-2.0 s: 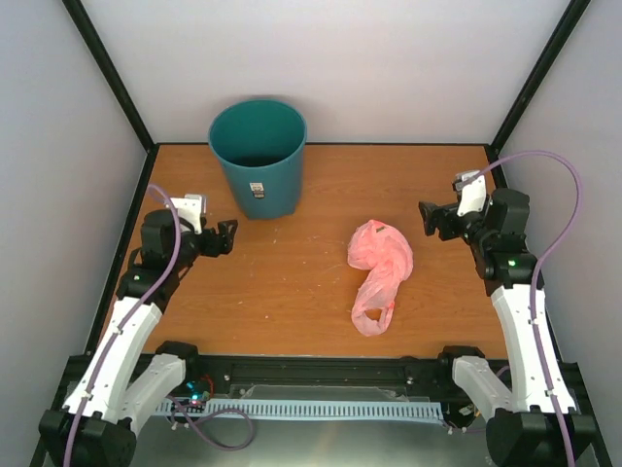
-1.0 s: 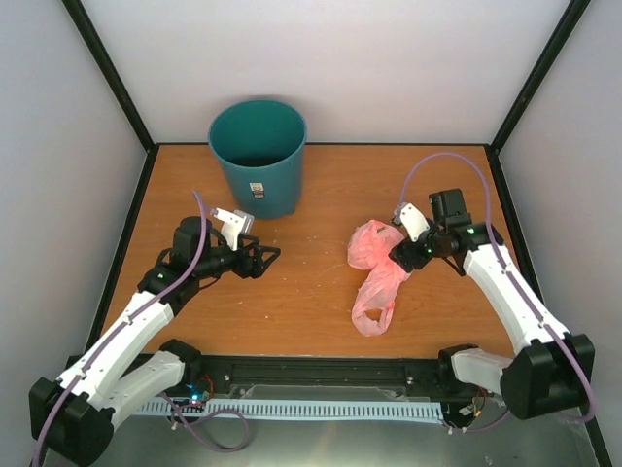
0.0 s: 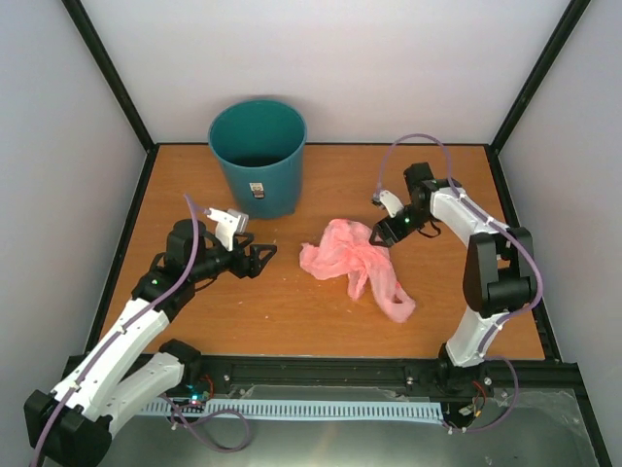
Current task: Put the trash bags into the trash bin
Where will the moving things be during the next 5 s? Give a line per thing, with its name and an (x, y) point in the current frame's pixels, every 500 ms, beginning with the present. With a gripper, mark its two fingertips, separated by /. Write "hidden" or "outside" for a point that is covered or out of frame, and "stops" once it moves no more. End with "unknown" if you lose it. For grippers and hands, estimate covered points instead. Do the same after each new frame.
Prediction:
pink plastic bag: (357, 262) (362, 255) (362, 254) (356, 252) (345, 247) (345, 246) (347, 244) (346, 237) (343, 236) (345, 243) (343, 242)
robot's left gripper: (255, 237)/(276, 249) (255, 237)/(276, 249) (257, 239)/(278, 250) (267, 245)/(283, 254) (327, 288)/(338, 307) (308, 275)/(333, 292) (298, 259)/(324, 270) (309, 244)/(309, 244) (294, 225)/(294, 225) (299, 214)/(318, 222) (305, 274)/(324, 288)
robot's right gripper: (370, 242)/(384, 232) (388, 254)/(410, 230) (402, 288)/(421, 264) (396, 276)/(397, 276) (383, 262)/(384, 261) (387, 264)/(387, 263) (386, 264)/(387, 264) (400, 260)/(400, 259) (407, 261)/(408, 260) (393, 276)/(393, 275) (393, 273)/(394, 273)

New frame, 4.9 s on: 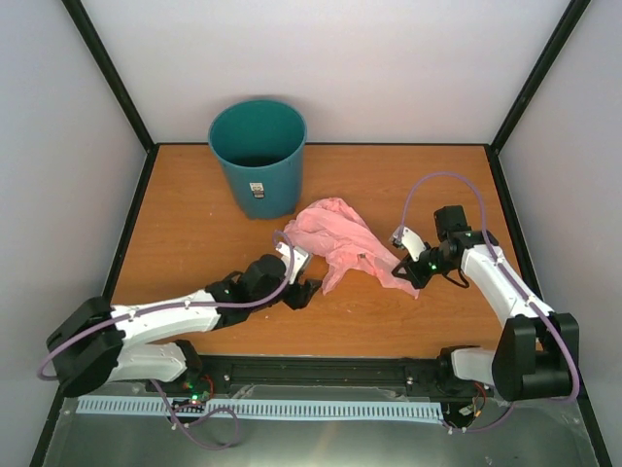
pink plastic bag: (343, 242) (343, 242) (353, 245) (358, 248) (369, 226) (370, 189) (424, 147) (385, 229) (394, 209) (462, 107) (454, 172)
robot's left gripper: (304, 271)/(322, 284) (321, 276)/(337, 288) (324, 278)/(324, 278) (302, 279)/(302, 279) (354, 235)/(354, 235) (355, 172)/(355, 172) (303, 107)/(303, 107) (340, 250)/(340, 250) (353, 183)/(353, 183) (356, 102)/(356, 102) (335, 270)/(335, 270)
robot's right gripper: (393, 274)/(394, 273) (393, 274)/(394, 273) (411, 259)/(411, 259) (426, 244)/(427, 244) (422, 204)/(422, 203) (468, 160)/(469, 160) (515, 136)/(516, 135) (439, 208)/(440, 208) (452, 189)/(453, 188) (521, 102)/(523, 101) (434, 225)/(435, 225)

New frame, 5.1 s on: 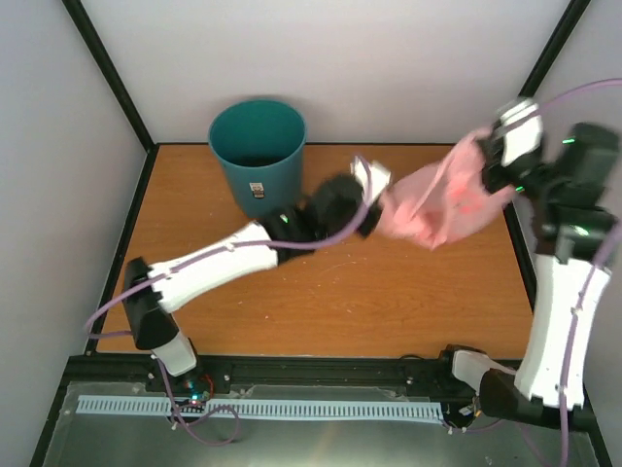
pink plastic bag: (449, 195) (435, 166) (394, 225) (396, 230) (396, 234) (392, 235) (393, 233) (414, 200) (448, 92) (436, 152) (422, 215)
robot's left gripper: (377, 199)/(377, 199) (369, 220)/(369, 220) (348, 256)/(348, 256) (340, 261)/(340, 261) (334, 261)/(334, 261) (302, 269)/(325, 283) (323, 284)/(338, 297) (380, 226)/(380, 226) (381, 173)/(381, 173) (323, 267)/(323, 267) (342, 246)/(342, 246)
robot's right gripper: (475, 138)/(476, 137) (440, 216)/(441, 215) (431, 254)/(442, 246) (439, 279)/(468, 259) (448, 289)/(469, 276) (444, 277)/(444, 277) (442, 280)/(443, 280) (467, 226)/(468, 226) (497, 188)/(499, 188) (459, 259)/(459, 259) (458, 241)/(458, 240)

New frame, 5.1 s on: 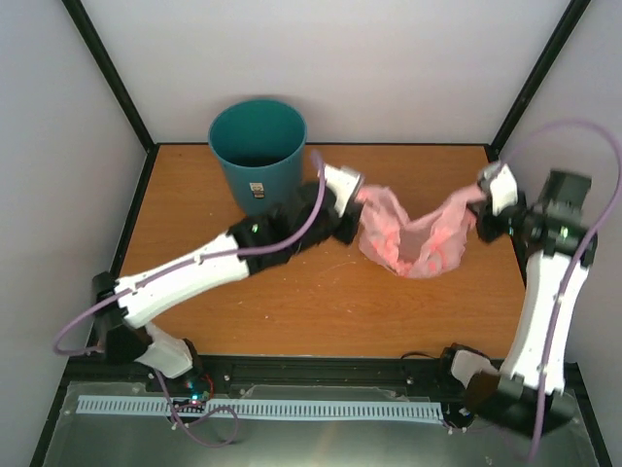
pink plastic bag: (418, 233) (381, 180) (378, 186) (400, 233) (400, 234) (400, 234) (401, 232) (415, 231) (430, 231) (442, 231) (444, 231)
robot's left gripper: (360, 204)/(360, 204) (348, 142)/(348, 142) (319, 252)/(319, 252) (336, 237)/(336, 237) (389, 147)/(389, 147) (321, 276)/(321, 276) (341, 264)/(341, 264) (356, 272)/(356, 272) (382, 265)/(383, 266) (357, 265)/(373, 282) (283, 200)/(309, 212)
robot's right gripper: (468, 205)/(468, 204) (507, 143)/(508, 142) (451, 247)/(451, 247) (451, 235)/(452, 235) (553, 77)/(554, 77) (447, 264)/(447, 264) (443, 260)/(457, 252) (436, 250)/(474, 226) (421, 235)/(447, 224) (425, 236)/(455, 224) (425, 239)/(452, 227)

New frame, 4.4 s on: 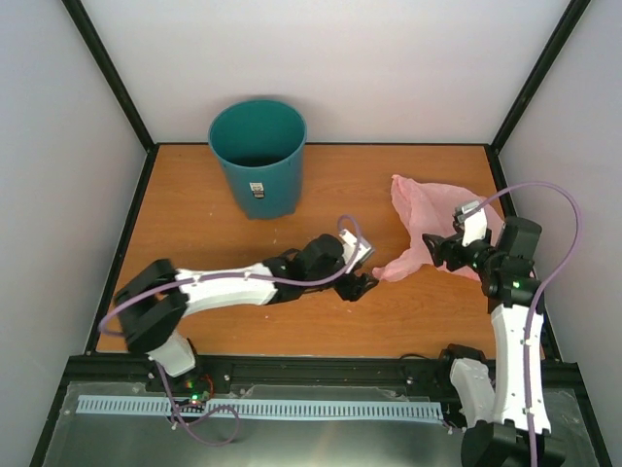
teal trash bin: (259, 158) (259, 158) (259, 158) (259, 158) (259, 158) (259, 158) (262, 160) (271, 175) (290, 206) (306, 221) (307, 223)
robot's left gripper: (363, 266)/(378, 283) (296, 211)/(321, 225) (220, 158)/(246, 157) (197, 144)/(217, 138) (204, 128)/(219, 124) (205, 133)/(217, 130) (210, 137)/(214, 136) (226, 154)/(229, 153) (241, 179)/(243, 179) (258, 190)/(260, 190) (258, 191)/(268, 192)
robot's right gripper: (424, 236)/(453, 224) (425, 238)/(452, 226) (426, 245)/(453, 232) stops

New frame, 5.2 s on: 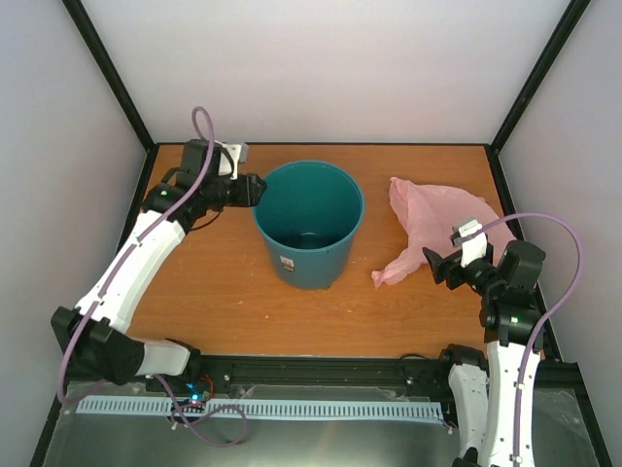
pink plastic bag: (445, 232) (445, 232) (447, 232) (451, 234) (453, 234) (453, 234) (452, 235) (446, 240) (435, 213) (417, 195) (425, 181)
robot's left gripper: (248, 186)/(266, 187) (329, 229)/(344, 248) (356, 291)/(370, 316) (360, 274)/(376, 296) (367, 272)/(382, 293) (377, 269)/(391, 287) (383, 273)/(386, 277) (388, 252)/(388, 252) (360, 194)/(360, 194) (329, 167)/(329, 167) (343, 157)/(343, 157)
robot's right gripper: (425, 249)/(456, 233) (422, 252)/(457, 234) (448, 273)/(487, 256) (484, 276)/(525, 267) (524, 293)/(559, 288) (519, 291)/(552, 282) (511, 278)/(525, 274) (508, 256)/(509, 255) (509, 191)/(510, 191) (492, 161)/(493, 160) (569, 151)/(570, 151)

